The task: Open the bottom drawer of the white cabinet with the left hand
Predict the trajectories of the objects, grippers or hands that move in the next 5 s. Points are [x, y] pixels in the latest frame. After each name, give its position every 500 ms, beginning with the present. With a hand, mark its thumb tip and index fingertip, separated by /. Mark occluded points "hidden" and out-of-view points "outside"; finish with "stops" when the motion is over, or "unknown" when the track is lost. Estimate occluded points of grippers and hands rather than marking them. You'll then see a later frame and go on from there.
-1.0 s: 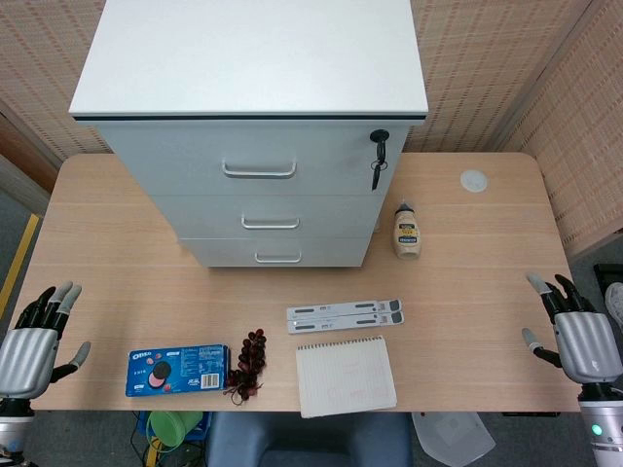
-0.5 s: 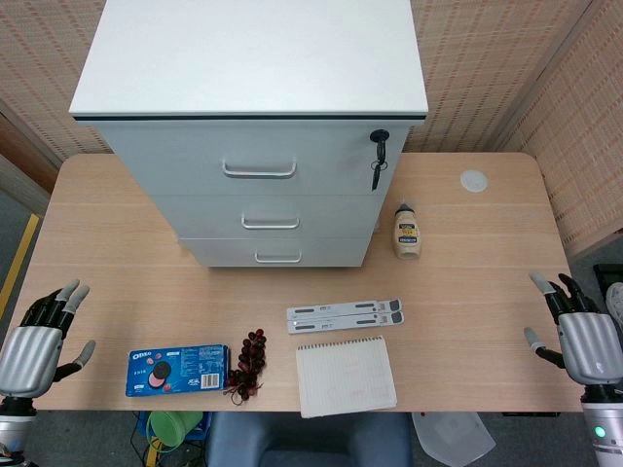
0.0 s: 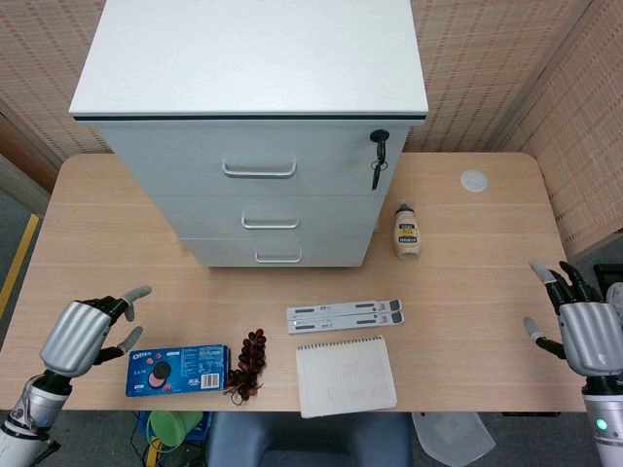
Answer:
white cabinet drawer with handle: [276, 252] [276, 252] [276, 252] [276, 252] [276, 252] [276, 252] [276, 255] [276, 260] [276, 264] [276, 269] [276, 274]
left robot hand: [140, 328]/[150, 289] [205, 321]/[231, 291] [243, 304]/[270, 274] [255, 288]/[277, 262] [256, 279]/[275, 256] [257, 277]/[275, 257] [258, 281]/[275, 263] [256, 290]/[273, 273] [253, 300]/[272, 284] [251, 310]/[270, 293] [251, 320]/[269, 305]

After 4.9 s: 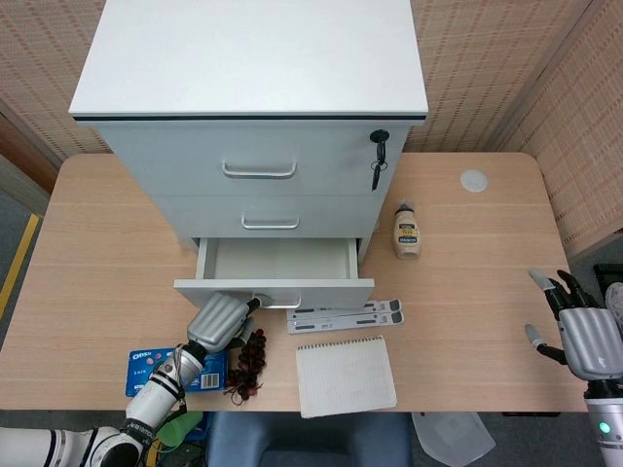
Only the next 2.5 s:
white cabinet drawer with handle: [276, 273] [276, 278] [276, 282] stops
left robot hand: [251, 318]/[270, 303] [250, 328]/[269, 313] [250, 336]/[268, 321] [251, 343]/[270, 329] [235, 337]/[251, 324] [182, 325]/[190, 315]

